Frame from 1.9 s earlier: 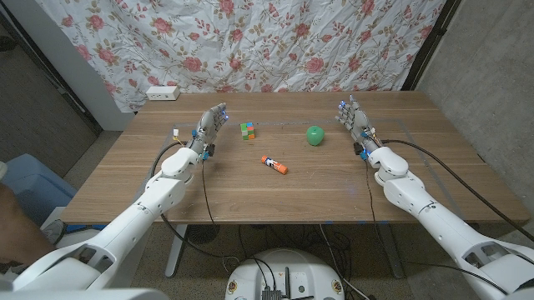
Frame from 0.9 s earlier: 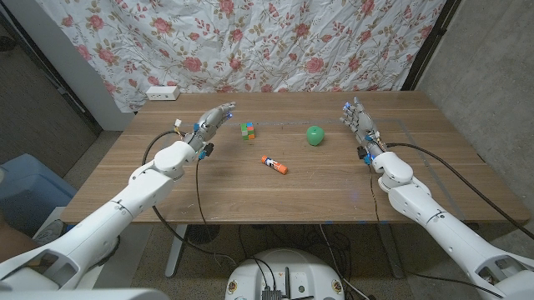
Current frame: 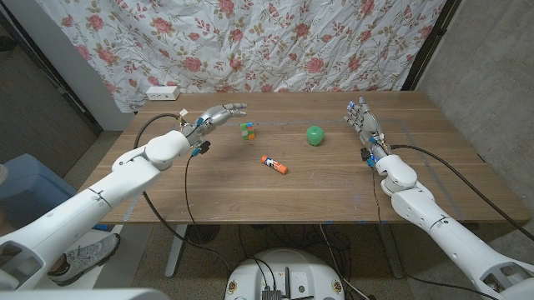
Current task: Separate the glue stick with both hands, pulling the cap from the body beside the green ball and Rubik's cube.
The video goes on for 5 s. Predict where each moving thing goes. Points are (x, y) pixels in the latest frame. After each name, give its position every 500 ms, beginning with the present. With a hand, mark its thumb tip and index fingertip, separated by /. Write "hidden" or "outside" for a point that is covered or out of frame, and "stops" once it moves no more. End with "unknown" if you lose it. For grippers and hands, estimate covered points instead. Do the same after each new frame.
left robot hand: (245, 113)/(246, 105) (251, 120)/(253, 110) (257, 128)/(260, 118) (259, 137)/(265, 125) (262, 148)/(271, 133) (262, 152)/(273, 138) (262, 157)/(275, 142) (264, 164)/(277, 148) (267, 170)/(279, 155) stops

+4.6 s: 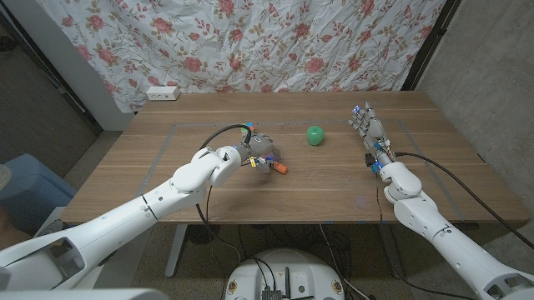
glue stick body: (272, 163) (272, 163) (272, 163) (272, 163) (273, 164) (273, 163) (272, 162) (270, 162) (270, 157) (270, 152) (271, 146)
orange glue stick cap: (282, 169) (282, 169) (282, 169) (282, 169) (282, 170) (280, 171) (280, 170) (280, 168) (280, 162) (280, 156) (282, 149)
left robot hand: (268, 171)/(279, 157) (268, 171)/(279, 158) (268, 170)/(278, 159) (269, 170)/(277, 160) (270, 170)/(277, 162) (270, 169)/(278, 161) (269, 168)/(277, 160) (268, 166)/(275, 158) (266, 162)/(273, 154) (264, 157)/(272, 149) (265, 151)/(273, 144)

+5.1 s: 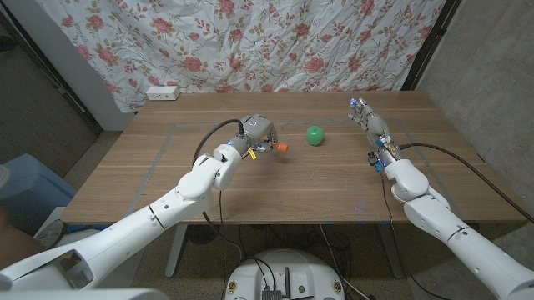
glue stick body: (272, 145) (276, 138) (279, 132) (283, 128) (287, 126) (291, 126) (294, 127) (297, 128) (300, 129) stops
orange glue stick cap: (283, 148) (287, 139) (291, 132) (294, 127) (298, 124) (302, 123) (305, 124) (308, 124) (310, 125) (313, 126) (315, 127)
left robot hand: (265, 150)/(274, 142) (273, 142)/(278, 135) (277, 137)/(281, 128) (281, 133)/(285, 125) (286, 131)/(288, 123) (290, 130)/(291, 122) (293, 132)/(294, 123) (296, 133)/(297, 124) (298, 134)/(299, 125) stops
right robot hand: (360, 99)/(352, 101) (352, 98)/(347, 97) (345, 100)/(341, 97) (338, 108)/(336, 100) (331, 116)/(332, 102) (327, 122)/(329, 103) (325, 126)/(326, 105) (323, 130)/(324, 107) (321, 133)/(321, 108) (319, 135)/(317, 110) (317, 135)/(315, 111)

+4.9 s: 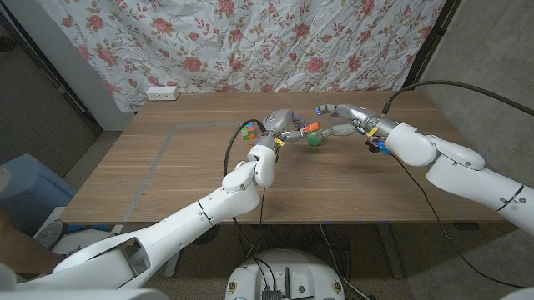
right robot hand: (317, 135)/(315, 111) (315, 136)/(315, 113) (315, 135)/(315, 115) (315, 133)/(316, 117) (316, 133)/(317, 118) (318, 132)/(318, 120) stops

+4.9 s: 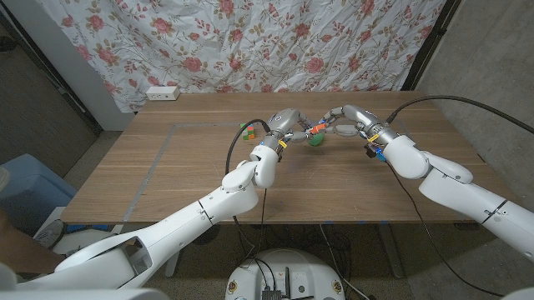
glue stick body: (310, 132) (310, 132) (310, 133) (310, 133) (309, 133) (309, 134) (308, 135) (307, 135) (305, 134) (300, 135) (293, 137)
orange glue stick cap: (320, 127) (320, 127) (320, 127) (320, 127) (321, 127) (322, 127) (323, 127) (323, 125) (324, 123) (326, 122) (330, 122)
left robot hand: (307, 136)/(309, 127) (307, 137)/(309, 127) (307, 137)/(308, 129) (307, 137)/(308, 129) (306, 137)/(307, 129) (306, 138)/(306, 130) (305, 139)/(305, 131) (304, 139)/(305, 131) (302, 138)/(303, 130) (297, 139)/(297, 130) (290, 141)/(291, 133)
right robot hand: (321, 131)/(321, 122) (321, 131)/(320, 123) (321, 131)/(320, 123) (320, 131)/(320, 123) (321, 130)/(321, 123) (322, 131)/(322, 122) (323, 130)/(322, 122) (323, 129)/(323, 121) (324, 127)/(323, 119) (326, 126)/(326, 118) (331, 126)/(329, 118)

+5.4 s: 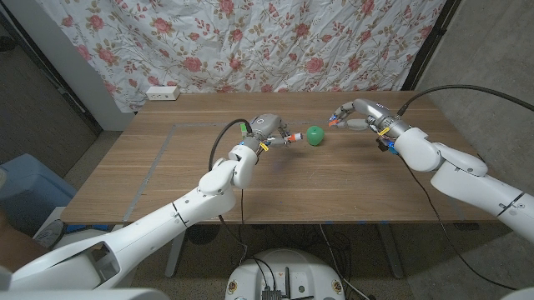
glue stick body: (288, 139) (284, 142) (280, 146) (278, 149) (275, 153) (273, 155) (273, 156) stops
orange glue stick cap: (334, 122) (336, 127) (339, 131) (341, 135) (343, 138) (344, 143) (343, 147) (343, 150) (342, 153) stops
left robot hand: (285, 142)/(286, 135) (281, 146)/(284, 138) (278, 148)/(281, 142) (276, 152)/(279, 145) (274, 156)/(276, 149) (272, 159)/(275, 151) (272, 160)/(275, 153) (272, 161)/(275, 154) (272, 163)/(275, 155) stops
right robot hand: (335, 126)/(332, 118) (338, 130)/(335, 122) (340, 134)/(336, 127) (341, 138)/(338, 131) (343, 142)/(340, 135) (343, 146)/(341, 139) (342, 151)/(340, 143) (342, 154)/(339, 147) (341, 158)/(338, 151) stops

